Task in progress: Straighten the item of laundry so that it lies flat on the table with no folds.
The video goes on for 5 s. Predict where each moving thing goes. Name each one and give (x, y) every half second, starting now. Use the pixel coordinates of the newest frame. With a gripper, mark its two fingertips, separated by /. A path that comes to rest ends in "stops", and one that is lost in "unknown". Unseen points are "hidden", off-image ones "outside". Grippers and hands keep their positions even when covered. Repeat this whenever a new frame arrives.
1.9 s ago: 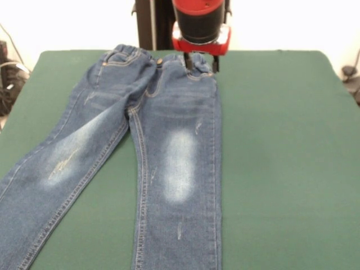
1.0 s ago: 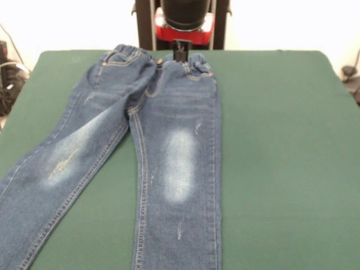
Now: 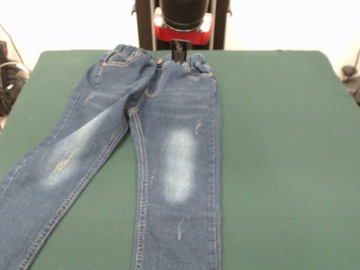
gripper: (181, 62)/(181, 62) (177, 62)/(177, 62) (159, 74)/(159, 74) (157, 77)/(157, 77) (172, 68)/(156, 65) (176, 66)/(156, 64) (187, 64)/(168, 62) (204, 57)/(185, 55) (229, 56)/(210, 55) (219, 70)/(200, 68) (206, 72)/(187, 70)

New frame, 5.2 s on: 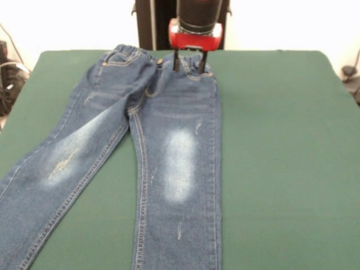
blue jeans: (123, 163) (123, 163) (123, 162) (122, 161) (122, 161) (124, 161) (129, 159) stops
gripper: (201, 73)/(183, 71) (189, 75)/(172, 73) (188, 78)/(172, 76) (181, 78)/(174, 77) (178, 78)/(178, 78) (183, 77)/(183, 77) (193, 74)/(193, 74) (197, 74)/(197, 74) (202, 73)/(193, 72) (201, 72)/(185, 71) (202, 66)/(185, 64)

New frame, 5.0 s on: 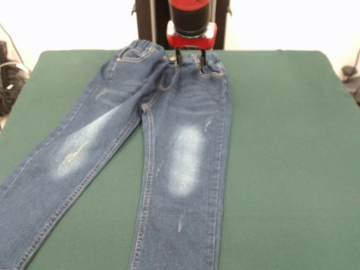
gripper: (202, 66)/(185, 64) (197, 64)/(180, 63) (188, 69)/(171, 66) (195, 68)/(178, 66) (216, 66)/(197, 64) (219, 65)/(200, 63) (220, 64)/(202, 62) (221, 67)/(204, 65) (230, 68)/(213, 66) (238, 68)/(220, 67) (235, 77)/(218, 75)

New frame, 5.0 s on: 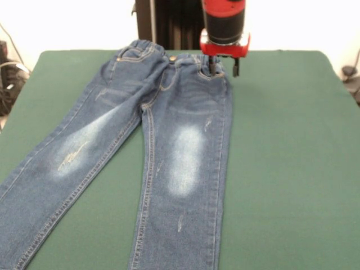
gripper: (235, 76)/(218, 75) (237, 76)/(221, 75) (228, 76)/(221, 76) (221, 76)/(221, 76) (222, 75)/(222, 75) (226, 74)/(226, 74) (234, 72)/(234, 72) (235, 72)/(235, 72) (246, 73)/(228, 71) (244, 70)/(226, 67) (236, 66)/(219, 63)

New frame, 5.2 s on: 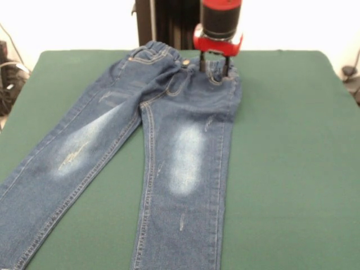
blue jeans: (136, 157) (135, 157) (135, 157) (135, 157) (135, 157) (135, 157) (135, 156) (139, 152) (145, 143) (148, 138) (149, 137)
gripper: (221, 79)/(205, 75) (217, 79)/(206, 78) (211, 78)/(210, 78) (212, 78)/(210, 78) (212, 78)/(211, 78) (212, 78)/(211, 77) (212, 77)/(211, 77) (218, 71)/(216, 70) (228, 58)/(227, 58) (235, 57)/(221, 53) (235, 56)/(221, 52)

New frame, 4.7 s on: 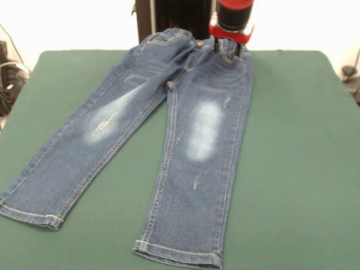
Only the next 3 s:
gripper: (235, 57)/(221, 53) (235, 55)/(221, 52) (236, 53)/(221, 50) (234, 47)/(219, 44) (229, 39)/(214, 35) (221, 42)/(206, 38) (207, 54)/(192, 50)

